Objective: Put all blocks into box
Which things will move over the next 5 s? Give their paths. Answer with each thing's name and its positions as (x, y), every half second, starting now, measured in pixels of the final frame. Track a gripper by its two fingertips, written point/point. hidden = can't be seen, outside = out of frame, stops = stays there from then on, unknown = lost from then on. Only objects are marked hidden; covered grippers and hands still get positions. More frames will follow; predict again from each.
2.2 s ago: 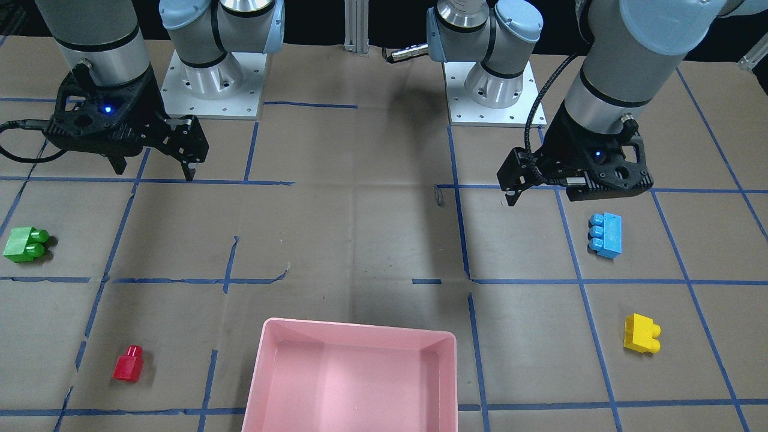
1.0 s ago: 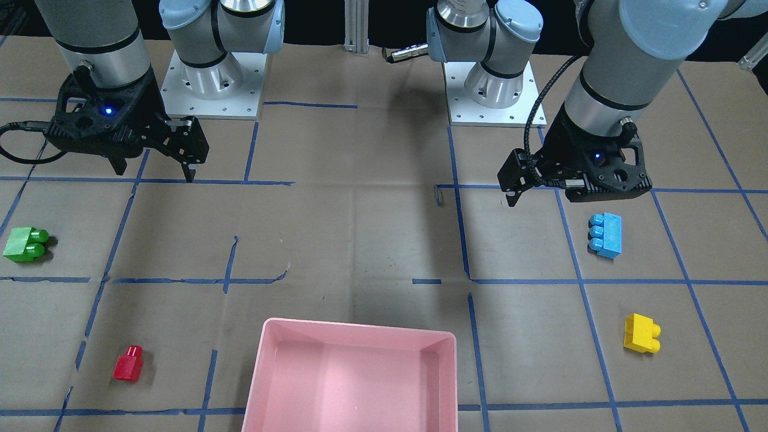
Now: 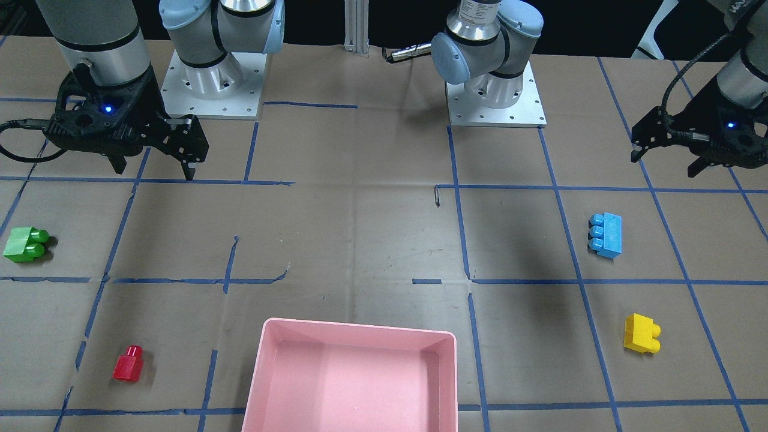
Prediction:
blue block: (605, 235) (605, 235) (605, 235) (605, 235) (605, 235) (606, 236) (607, 238) (608, 240) (623, 239) (630, 245) (572, 302)
robot's left gripper: (681, 176)/(629, 162) (672, 167)/(628, 148) (663, 203)/(619, 189) (644, 230)/(603, 216) (629, 244)/(590, 231) (621, 250)/(584, 237) (619, 247)/(582, 234) (614, 246)/(588, 238) (627, 242)/(601, 235) (664, 252)/(634, 245) (656, 286)/(622, 283)
robot's right gripper: (192, 179)/(130, 173) (193, 180)/(131, 173) (192, 179)/(130, 173) (165, 181)/(99, 178) (86, 161)/(19, 165) (18, 152)/outside outside (7, 228)/outside (20, 236)/outside (43, 238)/outside (49, 241)/(5, 242)

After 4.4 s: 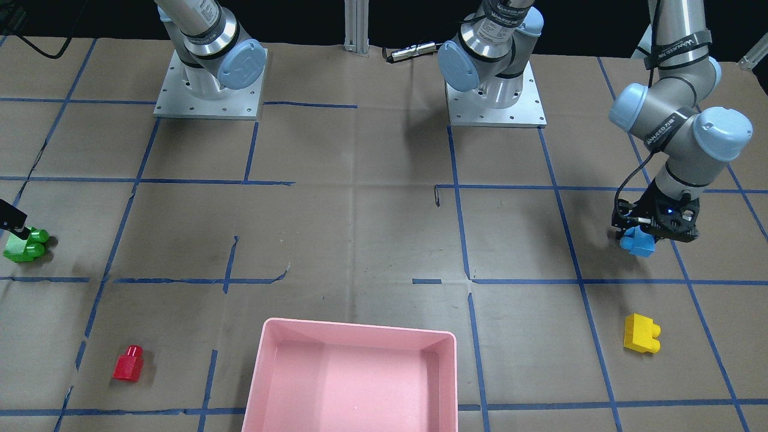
blue block: (637, 238) (579, 295) (522, 352) (465, 387) (409, 407) (386, 416) stops
green block: (26, 244) (26, 244) (25, 245) (24, 244) (22, 244) hidden hidden hidden (247, 394) (294, 404) (329, 414)
robot's left gripper: (660, 249)/(631, 243) (661, 279)/(628, 276) (576, 347)/(540, 348) (449, 406)/(410, 406) (394, 411)/(358, 411) (401, 413)/(356, 413) (439, 395)/(378, 398) (550, 369)/(491, 378) (681, 356)/(626, 359) (723, 344)/(670, 328) (691, 360)/(643, 338)
robot's right gripper: (41, 238)/outside (49, 240)/(5, 241) (51, 244)/(7, 245) (54, 244)/(11, 246) (54, 242)/(14, 246) (37, 237)/(8, 239) outside (33, 323)/outside (243, 367)/(204, 393) (335, 393)/(301, 420) (352, 386)/(301, 425)

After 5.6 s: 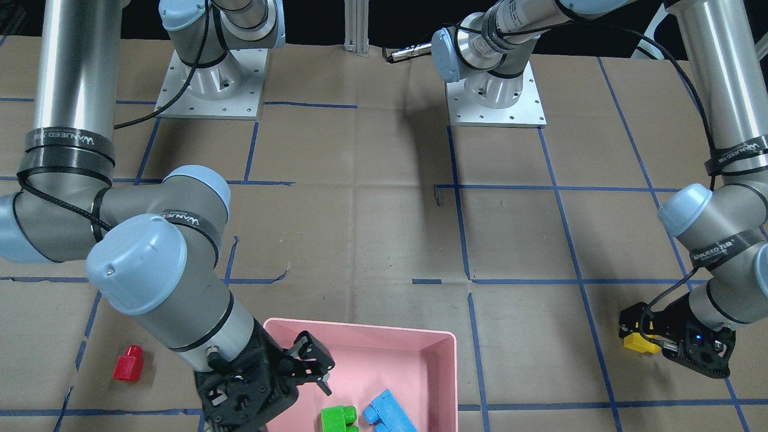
yellow block: (642, 334) (644, 335) (646, 337) (647, 338) (648, 338) (657, 342) (645, 362) (565, 388) (438, 406) (393, 410) (367, 411)
red block: (128, 364) (128, 364) (128, 364) (128, 364) (128, 364) (128, 364) (128, 364) (120, 365) (103, 369) (126, 377) (158, 386)
robot's left gripper: (664, 351)/(619, 332) (664, 342)/(621, 325) (666, 343)/(626, 327) (661, 343)/(632, 332) (661, 344)/(632, 333) (671, 346)/(642, 335) (681, 365)/(646, 354) (587, 389)/(548, 385) (436, 401)/(398, 402) (412, 403)/(364, 402) (460, 391)/(400, 391)
robot's right gripper: (283, 404)/outside (170, 395)/(103, 411) (129, 379)/(70, 382) (138, 371)/(85, 368) (155, 359)/(107, 355) (155, 364)/(107, 361) (152, 367)/(112, 364) (140, 366)/(122, 365) (115, 371)/(94, 371) (106, 371)/(83, 373) (171, 380)/(148, 386)

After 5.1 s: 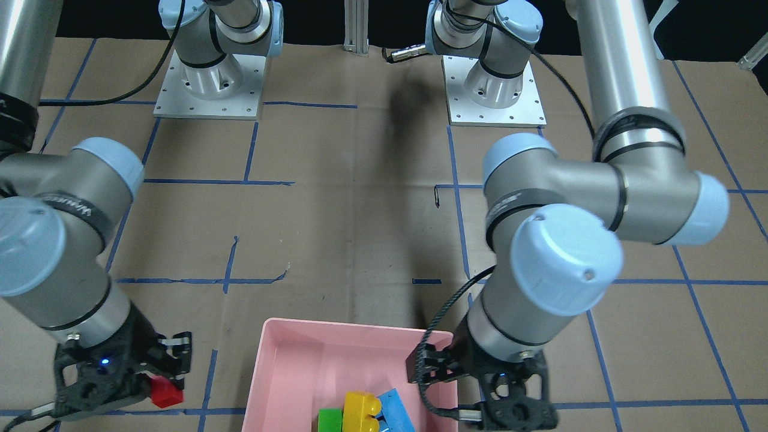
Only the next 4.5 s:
red block: (166, 388) (231, 402) (296, 417) hidden hidden hidden hidden hidden hidden hidden
robot's left gripper: (487, 381)/(427, 381) (569, 286)/(511, 285) (572, 227)/(514, 229) (553, 198)/(494, 196) (563, 196)/(506, 193) (571, 194)/(513, 191) (563, 193)/(505, 192) (557, 193)/(498, 192) stops
robot's right gripper: (199, 384)/(176, 391) (310, 383)/(288, 389) (333, 405)/(294, 416) (344, 402)/(280, 421) (339, 398)/(276, 416) (296, 345)/(232, 357) (277, 226)/(214, 235) (274, 146)/(218, 152) (252, 140)/(197, 142) (261, 141)/(207, 142)

